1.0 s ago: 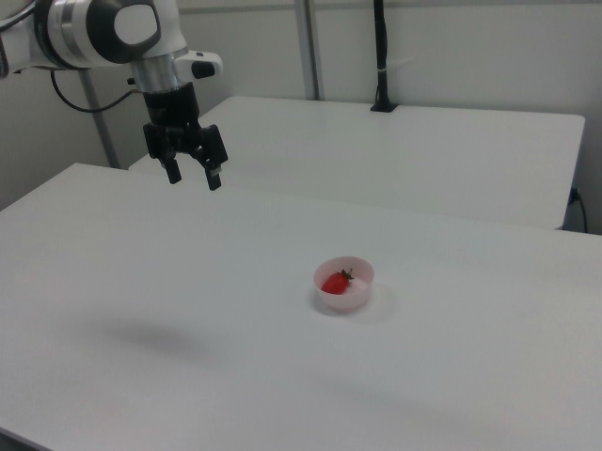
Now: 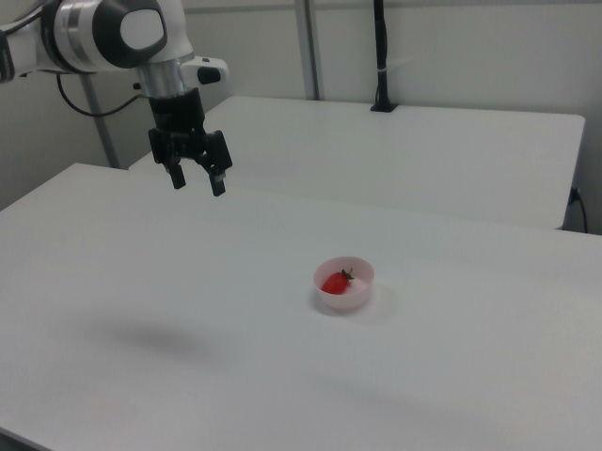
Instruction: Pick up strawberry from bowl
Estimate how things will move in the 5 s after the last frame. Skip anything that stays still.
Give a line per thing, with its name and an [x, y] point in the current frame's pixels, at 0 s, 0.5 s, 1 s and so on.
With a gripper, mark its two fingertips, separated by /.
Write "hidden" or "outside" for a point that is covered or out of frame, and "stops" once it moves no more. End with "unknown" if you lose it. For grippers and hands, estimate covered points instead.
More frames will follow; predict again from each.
red strawberry: [337, 283] [337, 283] [337, 283] [337, 283] [337, 283] [337, 283] [340, 285] [343, 287] [345, 275] [373, 288] [432, 328]
gripper: [219, 194]/[183, 188] [252, 205]/[217, 198] [316, 227]/[283, 215] [346, 263]/[320, 251] [352, 288]/[330, 277] [357, 287]/[336, 276] [361, 291]/[335, 277] [359, 296]/[340, 285] [349, 281]/[334, 272] [388, 287]/[369, 279] [449, 324]/[425, 321]

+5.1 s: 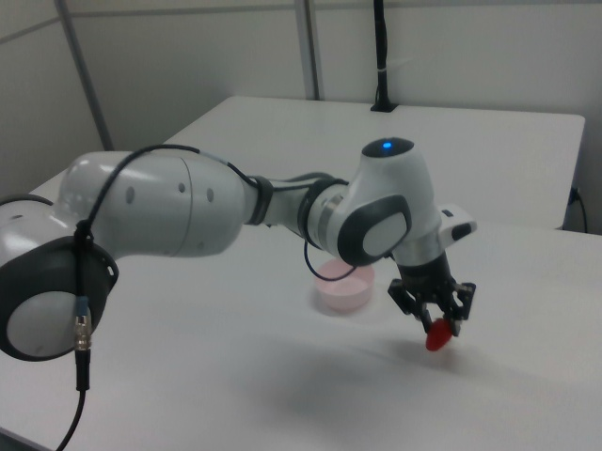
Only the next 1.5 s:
red strawberry: [439, 334] [441, 338] [443, 343] [444, 347]
gripper: [455, 330]/[431, 328] [474, 321]/[425, 318] [338, 225]/[299, 220] [226, 186]/[193, 181]

